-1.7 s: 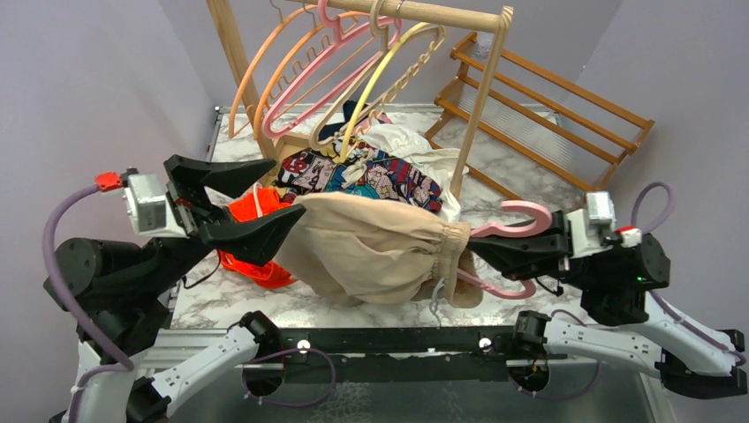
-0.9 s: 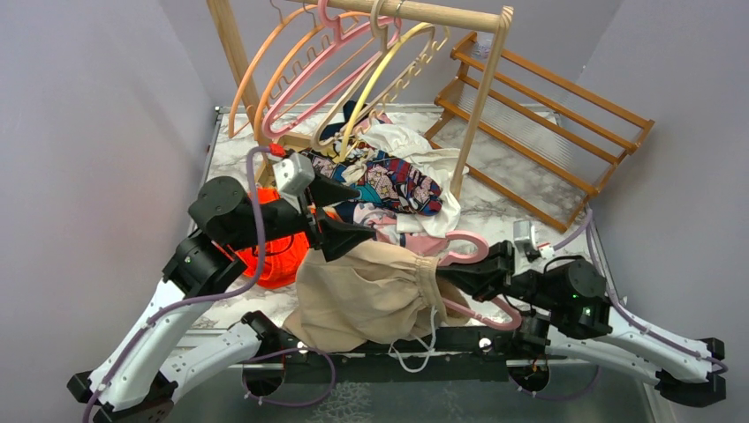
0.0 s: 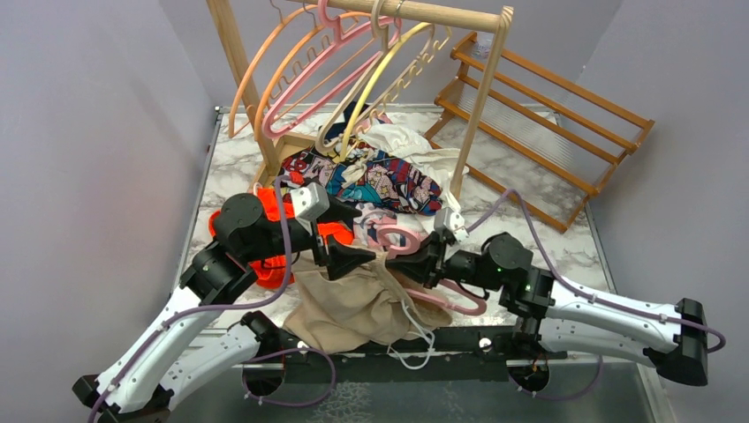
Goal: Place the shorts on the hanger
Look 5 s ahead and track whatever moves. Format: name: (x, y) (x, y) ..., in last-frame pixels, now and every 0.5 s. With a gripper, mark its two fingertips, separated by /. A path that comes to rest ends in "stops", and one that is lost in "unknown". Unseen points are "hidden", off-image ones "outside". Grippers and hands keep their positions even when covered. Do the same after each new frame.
pink plastic hanger: (396, 272) (393, 242) (401, 249) (404, 254) stops
robot's left gripper: (363, 213)/(375, 253) (341, 203)/(362, 242) (361, 212)/(374, 249) (378, 234)/(380, 254) (385, 247)/(385, 249) (386, 240)/(387, 245) (391, 222)/(394, 246) (390, 235)/(392, 252) (393, 244)/(394, 249) (392, 242)/(393, 246) (393, 235)/(393, 237)
robot's right gripper: (385, 258)/(385, 257) (387, 226)/(387, 225) (399, 245)/(399, 245) stops

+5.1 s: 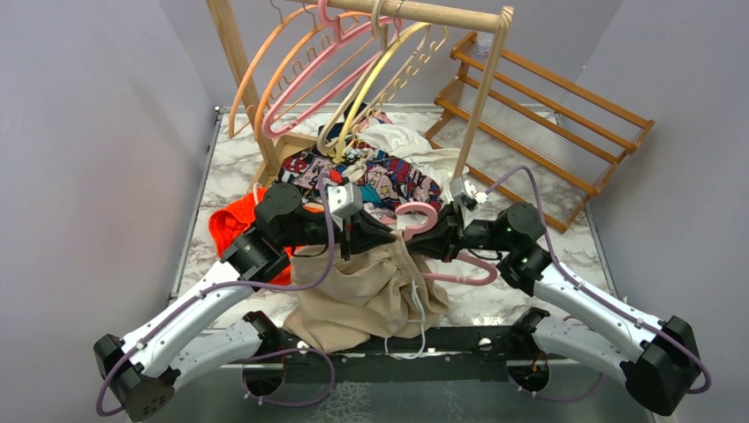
beige drawstring shorts: (364, 293) (361, 288) (358, 288) (360, 292) (362, 297) (364, 300) (365, 301) (361, 293) (351, 284) stops
pink plastic hanger: (406, 252) (407, 250) (405, 249) (410, 255) (414, 261) (415, 263) (413, 261) (391, 247) (364, 227) (358, 223) (354, 224)
robot's left gripper: (395, 233)/(395, 235) (404, 221)/(406, 233) (396, 201)/(400, 244) (385, 207)/(390, 253) (403, 239)/(403, 271) (403, 251)/(403, 266) (405, 264)/(405, 265) (385, 252)/(386, 254) (343, 229)/(344, 230) (339, 226)/(340, 227) (336, 227)/(337, 228)
robot's right gripper: (400, 244)/(400, 244) (400, 240)/(400, 239) (403, 234)/(402, 233) (412, 244)/(412, 243) (409, 253)/(409, 253) (408, 255)/(408, 255) (406, 257)/(406, 256) (412, 258)/(411, 235) (429, 233)/(442, 215) (419, 234)/(429, 230) (415, 239)/(420, 237)

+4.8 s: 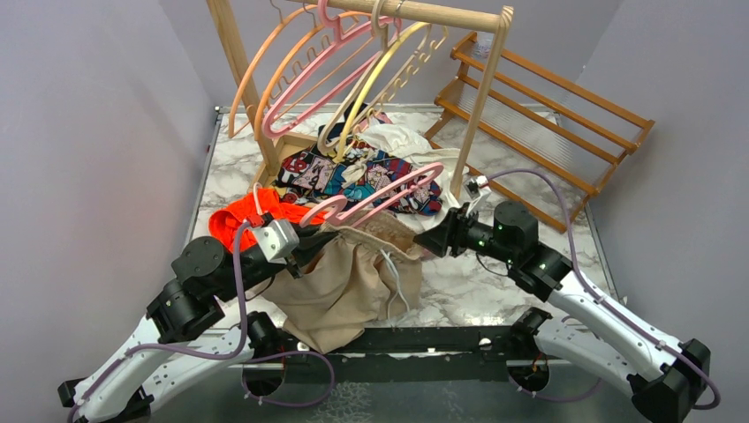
beige drawstring shorts: (346, 280) (348, 283) (350, 286) (353, 286) (366, 277) (391, 247) (400, 238) (400, 245) (395, 254) (389, 258) (384, 257)
pink plastic hanger: (353, 221) (354, 232) (355, 242) (360, 247) (373, 242) (387, 223) (392, 218) (393, 222) (388, 229) (383, 237) (377, 231)
robot's left gripper: (336, 227)/(336, 228) (341, 234)/(342, 235) (344, 253)/(345, 255) (344, 254)/(344, 256) (361, 249)/(362, 251) (382, 214)/(383, 215) (382, 235)/(383, 236) (387, 225)/(388, 227) (388, 232)/(389, 233) (377, 240)/(378, 241) (366, 235)/(367, 236)
robot's right gripper: (415, 238)/(424, 234) (425, 233)/(425, 233) (441, 220)/(441, 220) (453, 214)/(453, 214) (441, 213)/(441, 213) (431, 160)/(431, 160) (417, 210)/(417, 210) (410, 193)/(410, 193) (409, 222)/(416, 214) (420, 224)/(431, 209) (426, 222)/(438, 209)

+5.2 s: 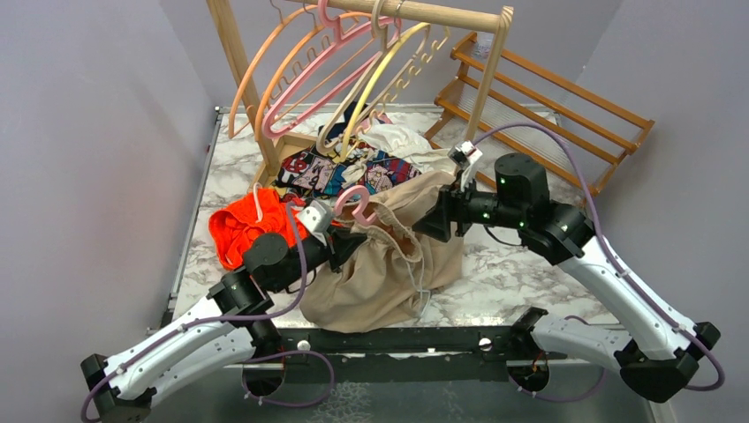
robot's left gripper: (364, 232)/(365, 233) (365, 232)/(365, 233) (362, 231)/(363, 232) (358, 233)/(359, 234) (364, 231)/(365, 232) (357, 224)/(358, 225) (344, 231)/(345, 232) (368, 232)/(369, 234) (372, 224)/(373, 225) (375, 221)/(376, 222) (363, 237)/(364, 238)
robot's right gripper: (413, 227)/(425, 215) (385, 227)/(397, 215) (381, 220)/(389, 212) (392, 196)/(392, 196) (389, 187)/(389, 187) (414, 174)/(414, 174) (415, 170)/(415, 170) (388, 198)/(388, 198) (402, 205)/(402, 205) (385, 231)/(403, 208) (399, 221)/(406, 212)

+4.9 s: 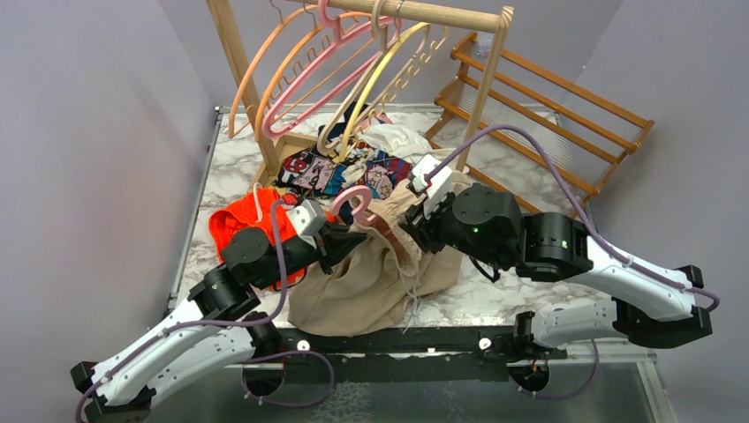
beige drawstring shorts: (380, 257) (372, 271) (378, 283) (385, 293) (389, 301) (394, 305) (401, 305) (405, 304) (406, 304) (404, 303) (400, 285)
pink plastic hanger: (374, 229) (371, 247) (376, 258) (382, 268) (385, 276) (392, 279) (405, 275) (411, 271) (408, 271) stops
robot's left gripper: (365, 232)/(366, 233) (364, 251)/(365, 252) (369, 265)/(369, 266) (375, 276)/(375, 278) (378, 278)/(378, 280) (371, 256)/(373, 287) (347, 239)/(354, 256) (362, 238)/(369, 261) (373, 254)/(375, 265) (369, 249)/(369, 249) (369, 210)/(369, 210)
robot's right gripper: (400, 221)/(409, 211) (387, 221)/(392, 214) (395, 244)/(406, 218) (389, 280)/(392, 248) (374, 276)/(375, 256) (376, 266)/(376, 265) (403, 256)/(404, 255) (401, 255)/(401, 254) (398, 255)/(398, 254) (398, 254)/(398, 254) (388, 258)/(389, 257)

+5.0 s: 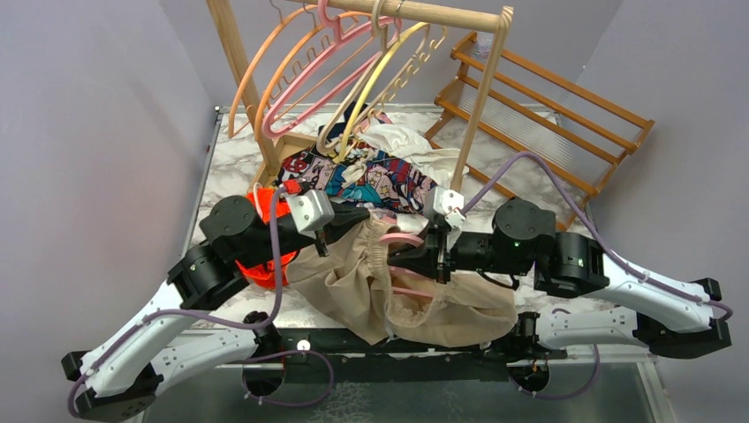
beige drawstring shorts: (400, 285) (404, 281) (409, 278) (412, 274) (413, 273) (406, 269) (409, 274) (410, 277) (401, 280) (403, 283) (405, 288)
pink plastic hanger: (403, 271) (413, 264) (423, 257) (432, 251) (435, 252) (428, 257) (435, 259) (432, 252) (409, 248) (413, 255) (415, 262)
robot's left gripper: (370, 210)/(370, 210) (345, 189)/(364, 228) (305, 207)/(330, 238) (305, 209)/(330, 236) (318, 222)/(320, 224) (291, 199)/(291, 199) (308, 195)/(325, 213) (276, 187)/(307, 217) (325, 192)/(347, 222) (315, 191)/(340, 225) (363, 214)/(371, 255)
robot's right gripper: (388, 258)/(388, 257) (410, 239)/(410, 238) (420, 229)/(420, 229) (430, 229)/(430, 228) (430, 233)/(430, 232) (420, 238)/(420, 237) (433, 244)/(433, 243) (427, 230)/(428, 230) (405, 226)/(406, 225) (412, 232)/(413, 231) (409, 247)/(410, 246)

